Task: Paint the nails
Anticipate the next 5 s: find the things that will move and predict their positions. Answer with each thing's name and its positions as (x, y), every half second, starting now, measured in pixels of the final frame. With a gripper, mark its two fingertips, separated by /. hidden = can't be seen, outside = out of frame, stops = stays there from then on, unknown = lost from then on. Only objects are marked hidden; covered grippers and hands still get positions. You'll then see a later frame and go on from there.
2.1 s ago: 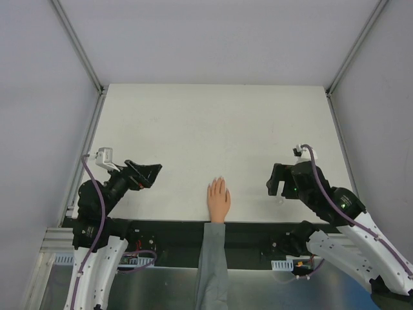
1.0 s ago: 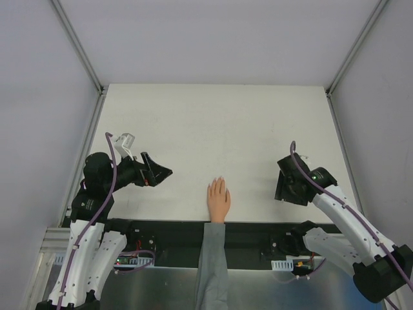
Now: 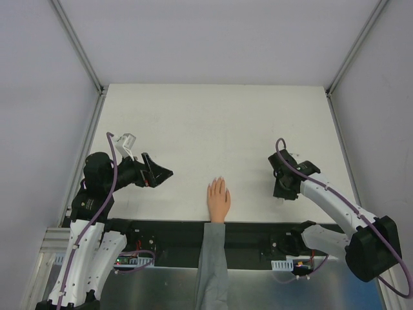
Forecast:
clear nail polish bottle: (280, 200) (278, 200) (230, 174) (206, 188) (198, 191) (194, 188) (190, 179) (186, 170) (179, 160) (177, 163) (184, 181)
white brush cap: (282, 200) (280, 196) (233, 172) (211, 184) (203, 187) (199, 184) (194, 174) (189, 165) (186, 158) hidden hidden
robot's left gripper: (158, 169)/(172, 172) (161, 170)/(174, 173) (179, 172)/(186, 177) (193, 179)/(193, 192) (197, 188)/(195, 196) (198, 191)/(196, 196) (198, 190)/(196, 198) (196, 179)/(196, 182) (182, 157)/(184, 160) (179, 155)/(182, 158) (188, 178)/(189, 182)
robot's right gripper: (279, 196)/(285, 198) (279, 194)/(281, 195) (233, 169)/(235, 168) (212, 185)/(213, 183) (201, 185)/(202, 183) (199, 185)/(200, 184) (199, 184)/(200, 183) (194, 177)/(204, 171) (179, 145)/(192, 144) (174, 148)/(178, 147) (179, 170)/(181, 168)

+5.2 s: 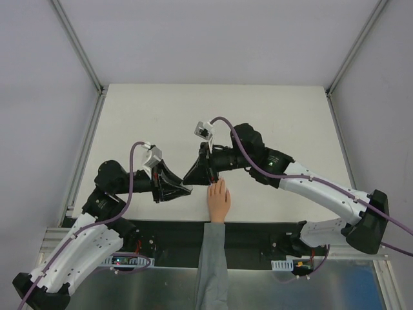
clear nail polish bottle: (187, 187) (179, 171) (170, 161) (166, 160) (174, 171) (176, 174) (167, 166) (173, 173) (182, 180) (172, 173) (164, 166)
robot's left gripper: (191, 188)/(191, 192) (187, 176)/(188, 179) (172, 158)/(175, 160) (169, 156)/(172, 159) (184, 177)/(185, 180) (181, 174)/(182, 178) (171, 162)/(174, 165) (175, 168)/(178, 172) (190, 186)/(190, 189) (176, 169)/(178, 173) (171, 163)/(174, 166)
robot's right gripper: (184, 181)/(184, 178) (179, 159)/(189, 151) (165, 147)/(176, 144) (164, 148)/(167, 147) (172, 170)/(172, 168) (170, 167)/(177, 159) (163, 152)/(174, 148) (166, 162)/(168, 160) (179, 180)/(178, 177) (166, 159)/(180, 149) (163, 158)/(172, 154)

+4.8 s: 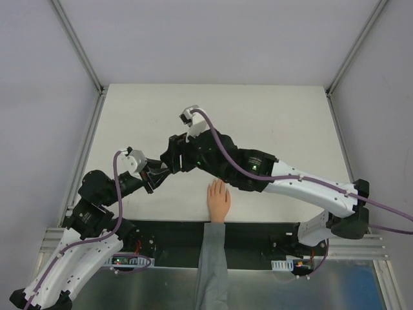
clear nail polish bottle: (164, 167) (164, 166) (185, 177) (175, 176) (168, 172) (177, 179) (180, 184) (170, 173) (170, 177) (175, 184) (169, 174)
robot's left gripper: (172, 163)/(174, 167) (172, 163)/(174, 166) (191, 184)/(191, 187) (180, 177)/(181, 182) (172, 167)/(174, 171) (181, 179)/(182, 183) (185, 183)/(185, 188) (175, 168)/(177, 172) (176, 172)/(177, 176) (181, 185)/(181, 190) (175, 171)/(177, 175)
robot's right gripper: (162, 155)/(176, 148) (165, 156)/(168, 154) (181, 177)/(181, 174) (172, 170)/(179, 160) (163, 160)/(174, 155) (170, 172)/(172, 169) (175, 178)/(176, 170) (167, 165)/(176, 155) (165, 166)/(167, 164) (170, 184)/(170, 174) (168, 172)/(177, 165)

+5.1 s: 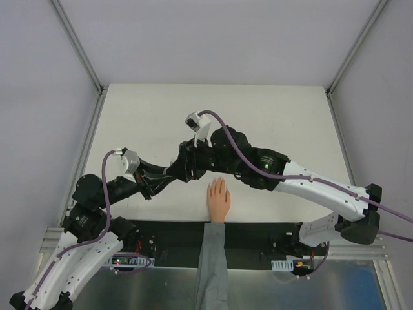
clear nail polish bottle: (168, 172) (175, 180) (178, 186) (172, 178) (168, 173) (169, 174) (170, 175) (168, 173) (177, 183) (174, 180) (167, 172)
robot's left gripper: (175, 170)/(177, 174) (175, 171)/(177, 175) (184, 191)/(184, 196) (178, 175)/(179, 178) (174, 170)/(176, 174) (182, 188)/(183, 192) (177, 178)/(178, 182) (172, 170)/(174, 174) (181, 183)/(182, 188) (177, 182)/(178, 186) (170, 168)/(172, 171)
robot's right gripper: (168, 169)/(175, 164) (168, 161)/(170, 160) (177, 185)/(176, 182) (175, 170)/(185, 160) (166, 163)/(172, 159) (175, 181)/(175, 179) (176, 173)/(182, 162) (164, 163)/(173, 157) (172, 178)/(173, 175) (177, 176)/(181, 164) (165, 164)/(175, 156)

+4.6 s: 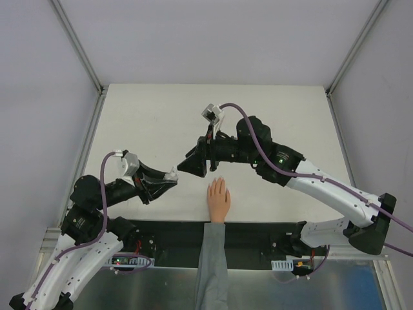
clear nail polish bottle: (171, 177) (165, 170) (176, 186) (175, 184) (169, 175) (166, 171) (171, 182) (174, 188) (171, 178) (169, 181) (169, 187)
white brush cap: (173, 170) hidden hidden hidden hidden hidden hidden hidden hidden hidden (174, 180)
robot's left gripper: (175, 176)/(177, 180) (170, 168)/(173, 171) (181, 183)/(182, 187) (180, 183)/(181, 187) (173, 172)/(175, 176) (170, 169)/(173, 172) (181, 189)/(181, 193) (180, 185)/(181, 189) (175, 176)/(177, 180) (180, 190)/(180, 194) (175, 187)/(176, 192)
robot's right gripper: (178, 167)/(186, 156) (164, 162)/(172, 157) (172, 178)/(172, 175) (172, 184)/(173, 174) (163, 164)/(170, 159) (159, 165)/(164, 162) (167, 185)/(167, 182) (168, 179)/(173, 168) (166, 169)/(177, 162) (171, 186)/(172, 183) (170, 192)/(174, 176)

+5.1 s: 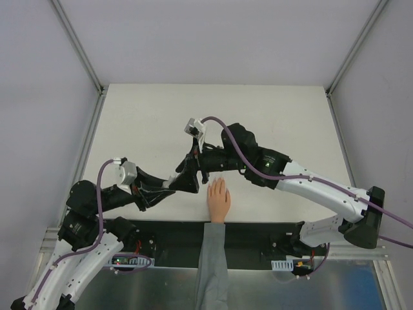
clear nail polish bottle: (168, 185) (168, 182) (172, 191) (176, 203) (176, 198) (171, 186) (169, 153) (174, 127) (185, 118) (192, 113) (193, 112)
white brush cap: (173, 178) hidden hidden (183, 192) (184, 188) (191, 176) hidden hidden (228, 185) stops
robot's left gripper: (174, 184)/(175, 189) (173, 178)/(175, 183) (180, 197)/(180, 201) (181, 202)/(180, 206) (181, 197)/(181, 202) (177, 188)/(178, 192) (168, 153)/(171, 156) (175, 129)/(178, 130) (189, 121)/(192, 122) (192, 116)/(196, 117) (193, 116)/(197, 117)
robot's right gripper: (169, 187)/(176, 171) (168, 176)/(173, 169) (176, 193)/(176, 190) (179, 196)/(178, 193) (180, 193)/(180, 190) (185, 176)/(186, 173) (216, 184)/(218, 182) (220, 167)/(222, 166) (229, 181)/(231, 180) stops

